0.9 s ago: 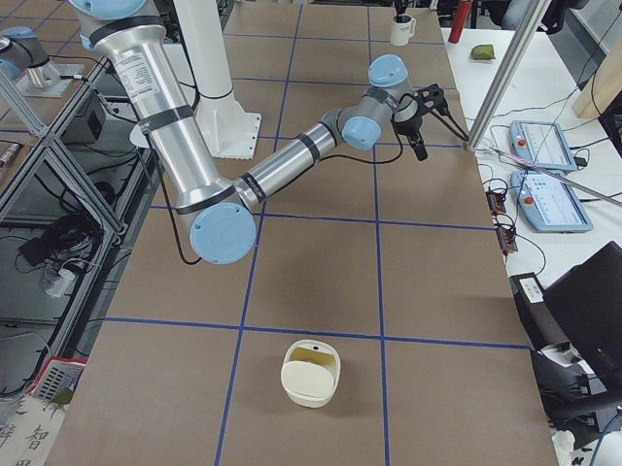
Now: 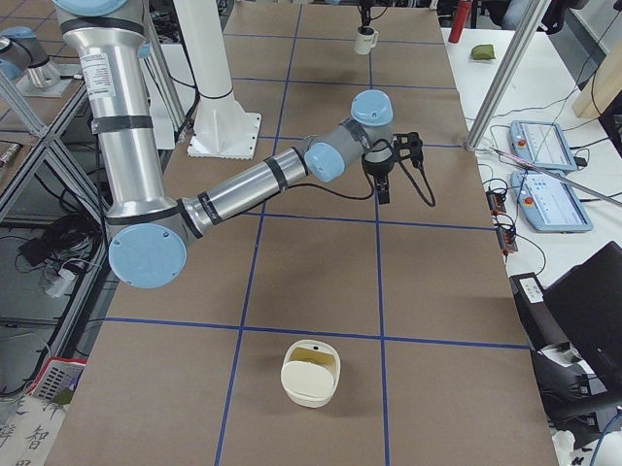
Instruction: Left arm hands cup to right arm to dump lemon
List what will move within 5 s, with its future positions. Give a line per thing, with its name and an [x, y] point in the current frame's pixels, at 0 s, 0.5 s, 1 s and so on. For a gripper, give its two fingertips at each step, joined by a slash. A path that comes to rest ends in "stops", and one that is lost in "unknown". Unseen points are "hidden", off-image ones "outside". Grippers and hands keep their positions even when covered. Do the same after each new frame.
white mug: [365, 41] [357, 46] [348, 51] [340, 55] stops
robot's left gripper: [363, 34]/[364, 34] [349, 42]/[349, 42] [343, 44]/[343, 45] [340, 43]/[341, 48] [342, 34]/[341, 45] [357, 17]/[354, 27] outside/[363, 4] outside outside/[359, 2] outside/[353, 1] outside
robot's right gripper: [380, 175]/[384, 202] [366, 189]/[369, 216] [362, 194]/[365, 221] [366, 194]/[367, 221] [363, 198]/[364, 225] [365, 220]/[370, 248] [354, 252]/[361, 283] [336, 268]/[341, 300] [331, 277]/[334, 311] stops

